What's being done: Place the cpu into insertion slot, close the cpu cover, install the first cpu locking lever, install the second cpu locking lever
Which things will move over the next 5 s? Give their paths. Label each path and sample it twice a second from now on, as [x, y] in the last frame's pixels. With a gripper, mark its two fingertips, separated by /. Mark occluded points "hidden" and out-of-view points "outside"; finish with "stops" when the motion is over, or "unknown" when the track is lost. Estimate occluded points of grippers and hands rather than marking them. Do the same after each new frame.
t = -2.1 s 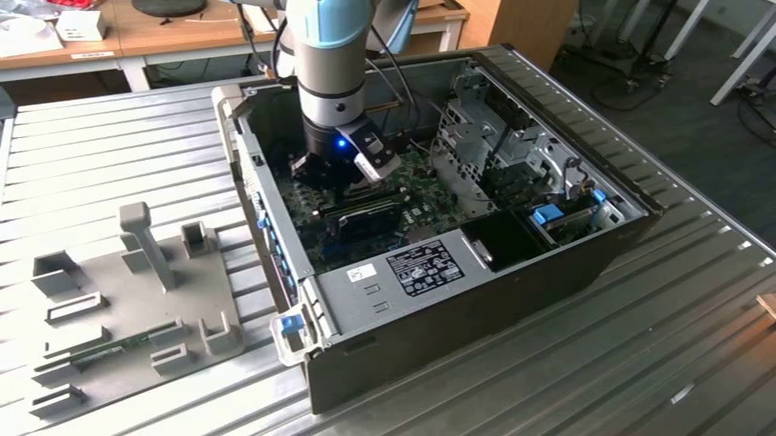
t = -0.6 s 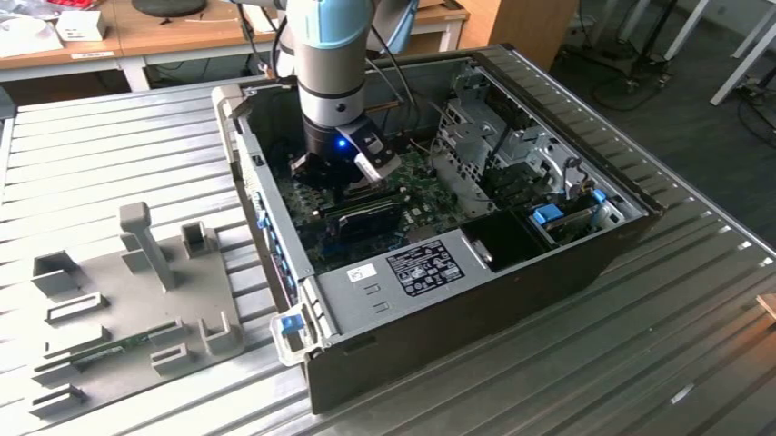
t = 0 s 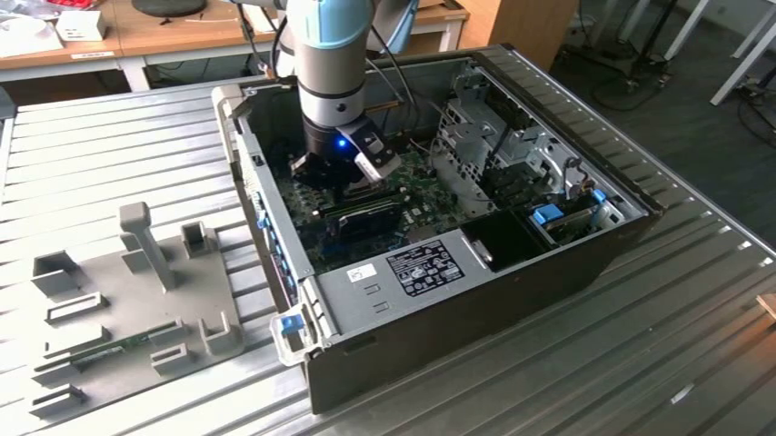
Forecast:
gripper: [339, 196]/[339, 196] [339, 194]/[339, 194] [339, 192]/[339, 192] [339, 190]/[339, 190] [339, 187]/[339, 187] [339, 184]/[339, 185] [339, 182]/[339, 182] [339, 178]/[339, 178] [339, 173]/[339, 173] stops

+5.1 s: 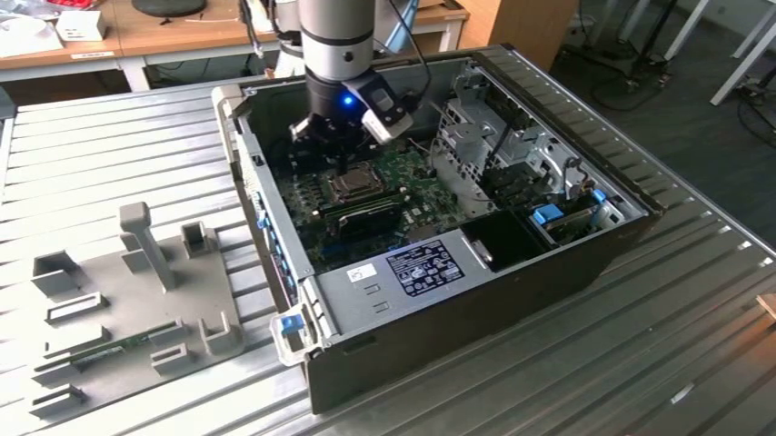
gripper: [342, 170]/[342, 170] [347, 169]/[347, 169] [349, 170]/[349, 170] [351, 171]/[350, 171] [351, 173]/[351, 173] [351, 175]/[351, 175] [351, 178]/[351, 178] [351, 180]/[350, 180] [349, 183]/[349, 183] stops

